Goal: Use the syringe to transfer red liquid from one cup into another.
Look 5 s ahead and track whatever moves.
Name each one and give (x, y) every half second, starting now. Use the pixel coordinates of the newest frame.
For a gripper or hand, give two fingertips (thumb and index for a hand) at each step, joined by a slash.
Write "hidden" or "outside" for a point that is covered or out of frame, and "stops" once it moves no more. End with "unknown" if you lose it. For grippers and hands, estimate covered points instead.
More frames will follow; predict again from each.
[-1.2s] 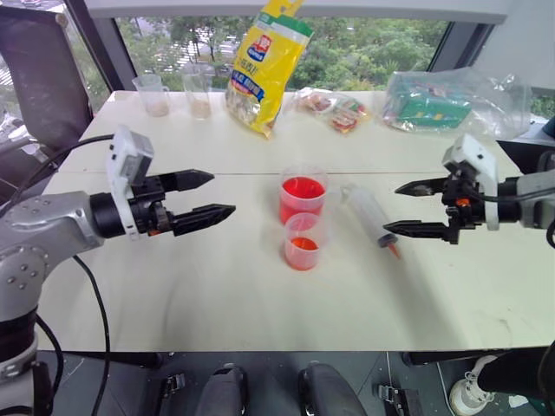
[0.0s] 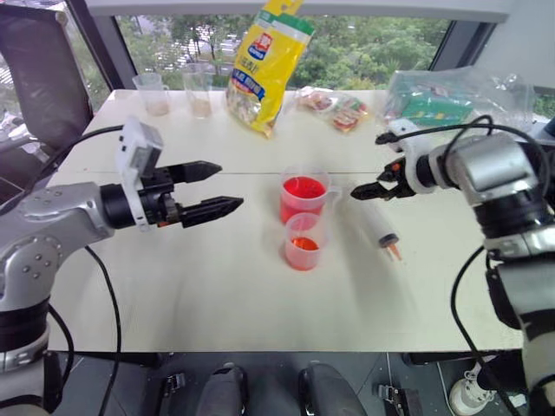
clear plastic syringe: (371, 218) (372, 217) (362, 207) (338, 182) (314, 157) (302, 153) (299, 160) (298, 161) (300, 156) (301, 154) (301, 150)
left gripper: (223, 168)/(244, 201) (222, 172)/(245, 203) (225, 166)/(249, 196) (234, 142)/(257, 172) (243, 118)/(265, 148) (268, 110)/(289, 140) (296, 120)/(312, 144) (303, 125)/(309, 129) (307, 117)/(312, 121) (307, 112)/(312, 116) (308, 105)/(314, 110)
right gripper: (350, 194)/(376, 178) (353, 207)/(376, 193) (344, 202)/(366, 189) (320, 176)/(344, 164) (296, 150)/(323, 140) (285, 148)/(312, 136) (283, 156)/(308, 141) (281, 156)/(306, 144) (283, 150)/(308, 139) stops
human hand on the right: outside (547, 165)/(540, 174) (542, 164)/(535, 174) (543, 166)/(535, 175) (544, 168)/(536, 176) (548, 171)/(542, 179) (553, 176)/(549, 183) (551, 174)/(546, 183) stops

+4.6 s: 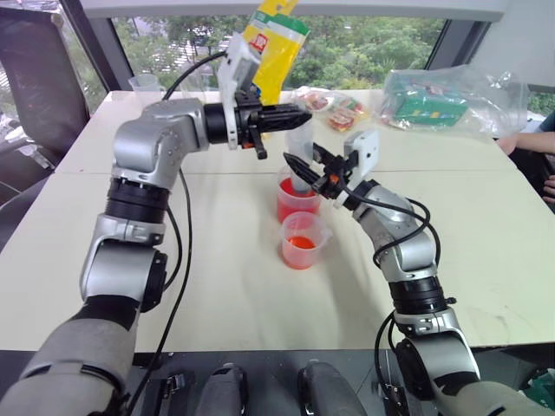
clear plastic syringe: (301, 153) (301, 149) (301, 137) (318, 104) (311, 148) (304, 184) (303, 183) (300, 183) (298, 183) (298, 184) (334, 125)
left gripper: (307, 111)/(312, 115) (308, 104)/(314, 108) (267, 111)/(282, 135) (234, 107)/(254, 139) (254, 104)/(274, 133) (279, 106)/(296, 133) (299, 119)/(308, 132) (302, 126)/(307, 132) (304, 127)/(308, 136) (272, 111)/(284, 137) (242, 129)/(258, 160)
right gripper: (283, 153)/(309, 141) (283, 151)/(309, 140) (283, 138)/(309, 127) (296, 107)/(330, 94) (290, 153)/(320, 137) (286, 190)/(312, 172) (283, 189)/(310, 171) (279, 184)/(306, 167) (278, 181)/(305, 164) (278, 181)/(305, 164) (314, 114)/(343, 105)

